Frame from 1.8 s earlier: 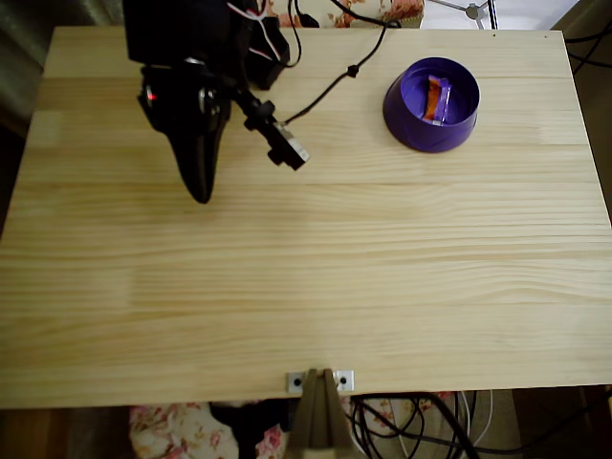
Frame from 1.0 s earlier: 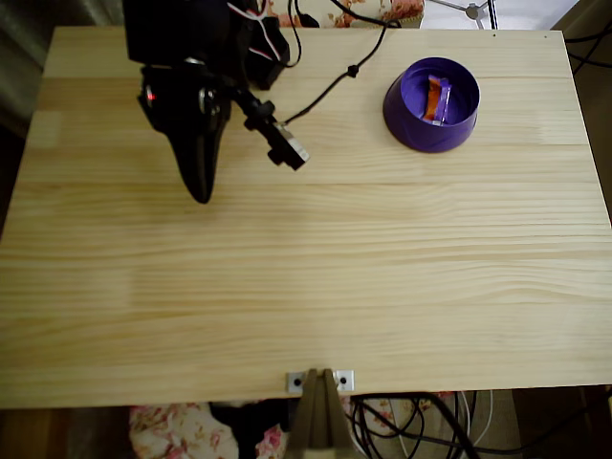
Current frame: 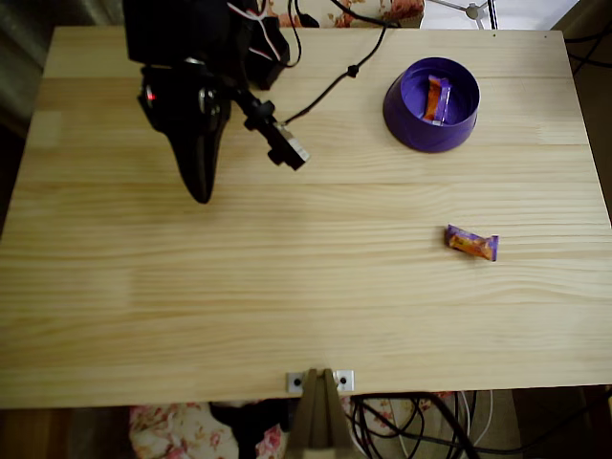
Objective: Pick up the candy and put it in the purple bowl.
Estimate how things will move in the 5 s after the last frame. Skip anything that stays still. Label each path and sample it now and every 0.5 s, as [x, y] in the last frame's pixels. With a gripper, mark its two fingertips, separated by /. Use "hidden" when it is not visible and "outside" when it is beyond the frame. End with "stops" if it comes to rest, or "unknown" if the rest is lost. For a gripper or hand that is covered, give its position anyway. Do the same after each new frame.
gripper: [204, 203]/[204, 203] [204, 203]/[204, 203] [206, 203]/[206, 203] [210, 203]/[210, 203] [225, 200]/[225, 200] [240, 161]/[240, 161] [323, 138]/[323, 138] [366, 152]/[366, 153] [388, 133]/[387, 137] [395, 113]/[391, 121] [448, 122]/[439, 136]

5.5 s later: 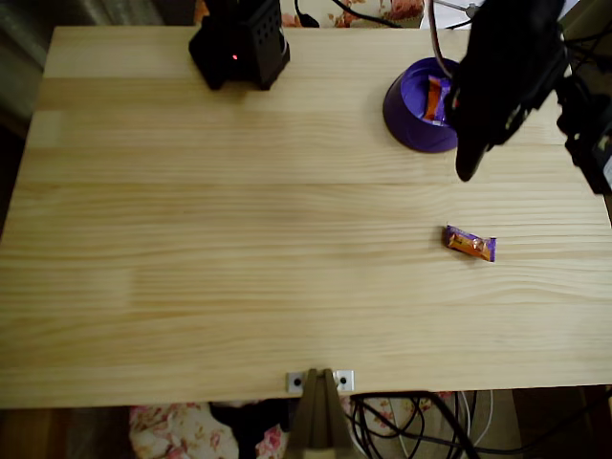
purple and orange wrapped candy: [471, 244] [471, 244] [472, 243] [472, 243] [472, 242] [476, 241] [486, 229] [491, 184] [473, 138] [450, 93] [451, 59]
gripper: [485, 155]/[468, 177] [476, 213]/[455, 238] [498, 232]/[481, 253] [481, 229]/[468, 247] [464, 229]/[455, 242] [463, 231]/[455, 242] [484, 219]/[478, 233] [475, 177]/[469, 194] [431, 112]/[426, 129] [426, 87]/[425, 100] [429, 62]/[433, 74]

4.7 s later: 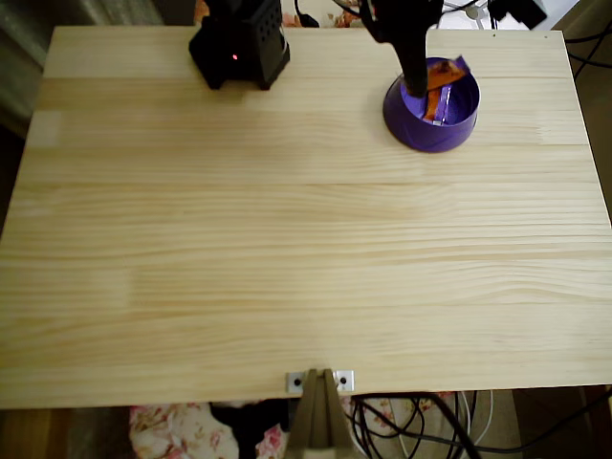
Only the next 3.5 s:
purple and orange wrapped candy: [441, 75] [458, 48] [429, 107] stops
gripper: [418, 79]/[420, 92] [444, 47]/[450, 58] [447, 43]/[454, 57] [388, 102]/[386, 120] [242, 140]/[241, 140] [235, 168]/[235, 168] [224, 187]/[224, 187] [226, 187]/[226, 187]

